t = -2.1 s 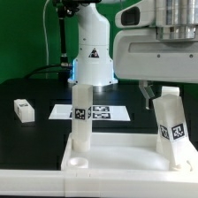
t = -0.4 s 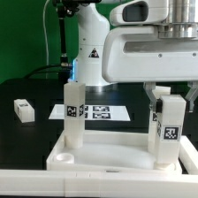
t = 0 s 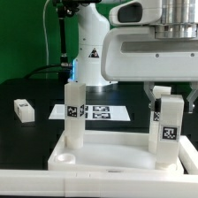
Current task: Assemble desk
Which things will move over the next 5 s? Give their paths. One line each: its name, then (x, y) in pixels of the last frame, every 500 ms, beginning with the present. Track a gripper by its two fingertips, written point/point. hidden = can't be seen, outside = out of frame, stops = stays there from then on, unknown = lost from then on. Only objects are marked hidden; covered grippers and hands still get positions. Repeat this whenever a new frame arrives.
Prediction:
white desk leg: (170, 132) (172, 132) (178, 132) (180, 132) (183, 132) (183, 132) (183, 132) (184, 132) (183, 133) (182, 133) (180, 134)
white desk top: (117, 154) (124, 154) (129, 156) stops
gripper: (162, 111)/(182, 111) (166, 111)/(185, 113) (175, 110)/(188, 114) (176, 110)/(187, 114) (166, 107)/outside (164, 108)/outside (165, 112)/outside (176, 112)/(196, 112) (175, 112)/(196, 114) (173, 113)/(190, 116) (174, 112)/(184, 117)

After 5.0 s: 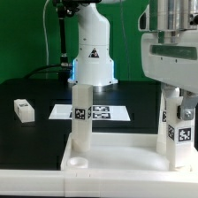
gripper: (174, 112)/(184, 117) (170, 110)/(192, 119) (168, 110)/outside (165, 112)/outside (164, 111)/outside (175, 112)/(195, 113) (177, 112)/(195, 115) (179, 112)/(191, 116) (178, 111)/(192, 117) (173, 110)/outside (168, 113)/outside

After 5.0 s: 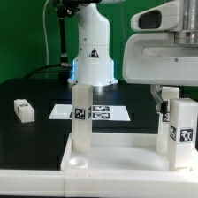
gripper: (168, 113)/outside (165, 115)/outside (177, 115)/(196, 115) (175, 115)/(195, 117) (176, 114)/(192, 119) (177, 114)/(189, 119) (168, 112)/outside (166, 113)/outside (167, 113)/outside (178, 114)/(196, 114) (177, 114)/(196, 116)

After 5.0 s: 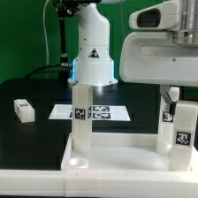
gripper: (177, 114)/(196, 116) (177, 113)/(193, 117) (178, 113)/(193, 118) (170, 110)/outside (172, 112)/outside (171, 114)/outside (177, 115)/outside (177, 114)/(196, 115) (176, 113)/(196, 116) (176, 112)/(192, 117) (166, 110)/outside

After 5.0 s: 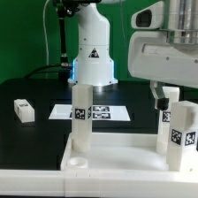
white desk leg: (183, 137) (184, 137) (183, 137) (183, 137) (177, 136) (169, 135) (160, 135) (164, 133) (169, 131) (171, 131) (171, 131)
white desk top: (130, 156) (130, 156) (130, 156) (130, 156) (126, 154) (120, 151) (114, 148) (116, 149) (117, 151) stops
gripper: (166, 110)/outside (172, 113)/outside (173, 115)/outside (164, 117)/outside (174, 116)/(192, 116) (171, 116)/(191, 117) (155, 113)/(175, 117) (143, 111)/(178, 120) (94, 63)/(135, 66) (68, 68)/(109, 72) (10, 72)/(49, 75)

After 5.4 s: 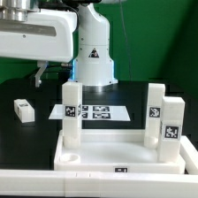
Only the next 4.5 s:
white desk leg: (171, 131) (171, 131) (171, 131) (171, 131) (171, 131) (171, 131) (171, 131) (171, 131) (171, 131) (176, 129)
gripper: outside/(30, 86) outside/(19, 103) outside/(19, 105) (1, 108)/(31, 109) (6, 113)/(36, 112) (10, 113)/(39, 110) (10, 112)/(38, 109) (8, 116)/(36, 113) (7, 116)/(35, 114) (8, 110)/(35, 109)

